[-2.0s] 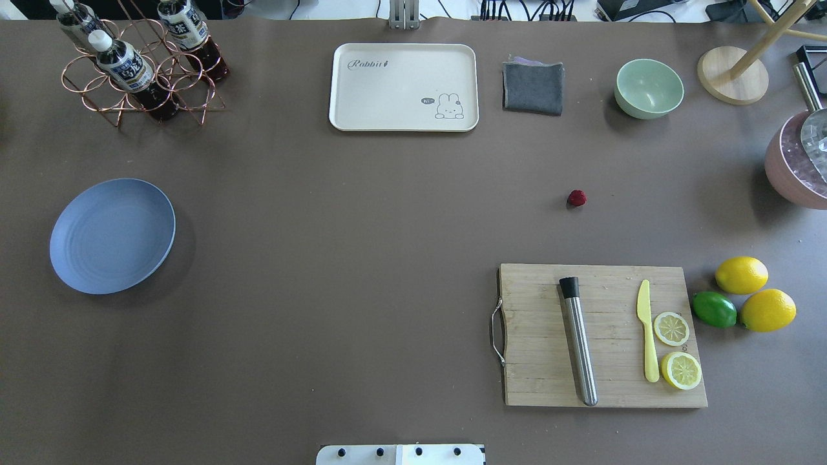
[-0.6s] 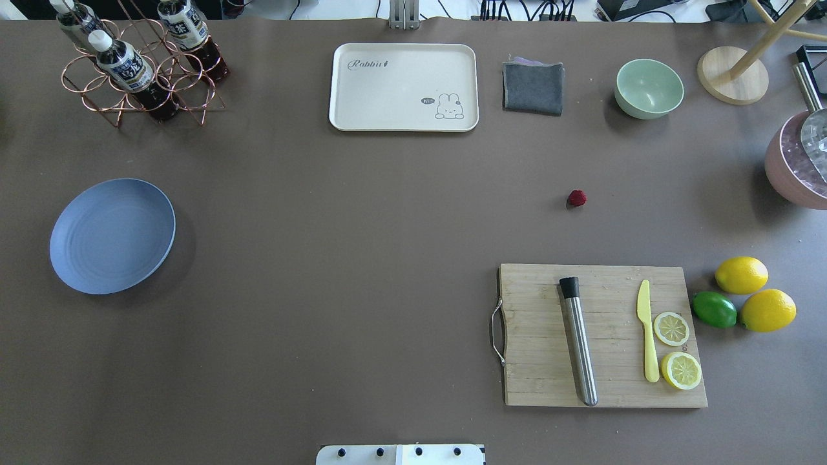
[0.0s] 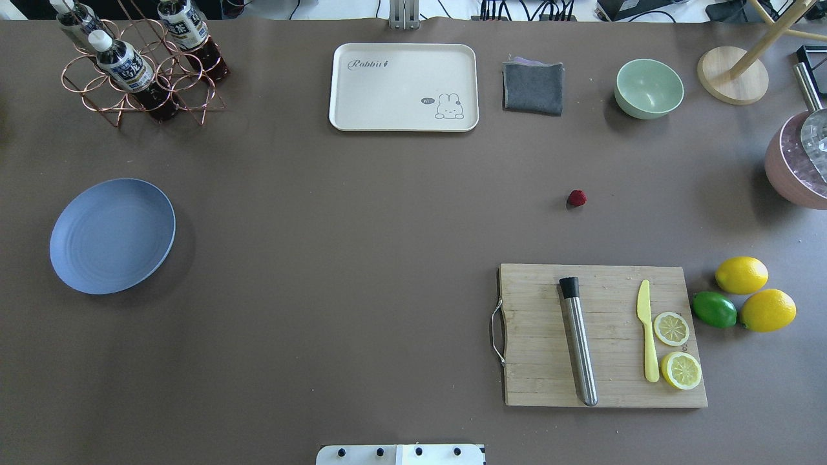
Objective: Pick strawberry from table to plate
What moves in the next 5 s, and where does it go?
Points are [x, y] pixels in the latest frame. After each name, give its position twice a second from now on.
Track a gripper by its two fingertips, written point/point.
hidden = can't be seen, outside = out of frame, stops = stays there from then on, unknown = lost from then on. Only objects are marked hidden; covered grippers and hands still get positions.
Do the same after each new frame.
robot's left gripper: outside outside outside outside outside outside outside outside/[27, 195] [36, 218]/[69, 223] [55, 230]/[80, 235] [63, 234]/[78, 237]
robot's right gripper: outside outside outside outside outside outside outside [807, 150]/outside stops

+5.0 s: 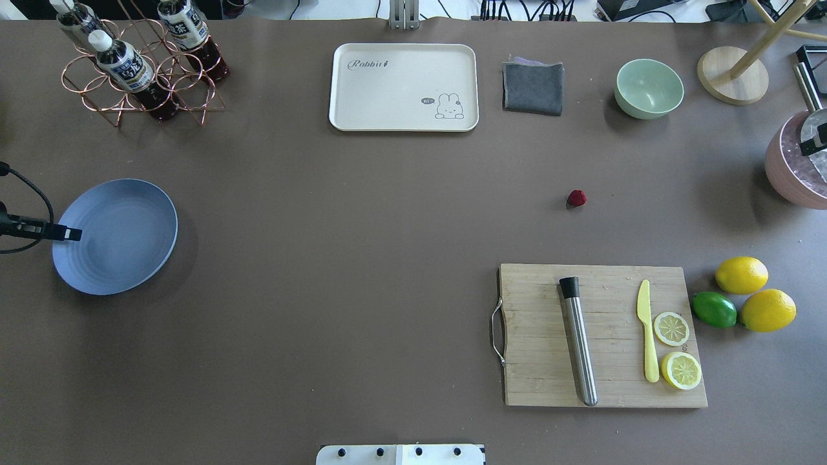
blue plate: [115, 236] [127, 232] [139, 228] [189, 206] [298, 208] [407, 243] [423, 265] [416, 270] stops
robot's left gripper: [61, 234]/[79, 237] [73, 243]/[76, 243] [90, 226]/[92, 226] [131, 197]/[133, 196] [241, 210]/[243, 209] [351, 253]/[354, 252] [360, 272]/[363, 271] [356, 275]/[358, 274] [343, 273]/[363, 269] [327, 271]/[370, 263] [327, 268]/[371, 260]
robot's right gripper: [804, 151]/outside [805, 152]/outside [803, 147]/outside [772, 143]/[817, 148] [717, 150]/[763, 156] [677, 159]/[724, 164] [618, 172]/[664, 177] [583, 189]/[630, 192] [574, 197]/[620, 199] [556, 187]/[601, 188] [554, 192]/[599, 194]

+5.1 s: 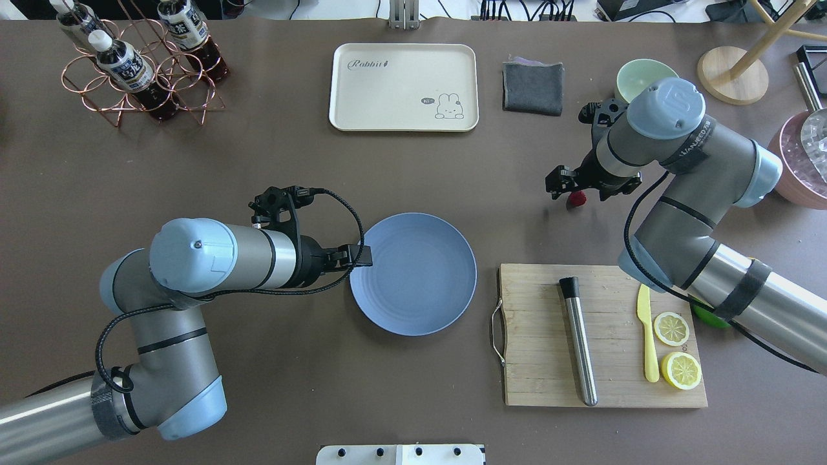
red strawberry: [576, 199] [575, 197] [564, 188] [504, 204] [464, 223] hidden hidden [410, 279] stops
robot's left gripper: [326, 268]/[369, 261] [321, 269]/[365, 261] [311, 251]/[355, 243] [212, 197]/[256, 204] [100, 144]/[144, 160] [41, 134]/[87, 151] [19, 135]/[66, 151] outside/[47, 147] outside/[19, 153] outside outside
robot's right gripper: [554, 194]/[599, 195] [562, 199]/[585, 199] [547, 181]/[563, 182] [497, 195]/[514, 196] [439, 235]/[456, 235] [408, 262]/[425, 261] [408, 273]/[425, 272] [399, 280]/[428, 278] [404, 258]/[454, 258] [486, 214]/[538, 214] [656, 172]/[709, 171]

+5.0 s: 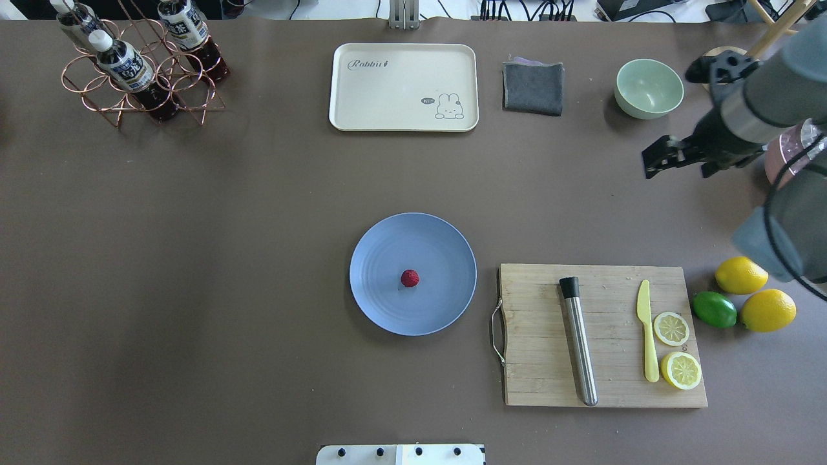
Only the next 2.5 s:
robot's right gripper: [640, 176]/[693, 174] [816, 151]/outside outside outside stops

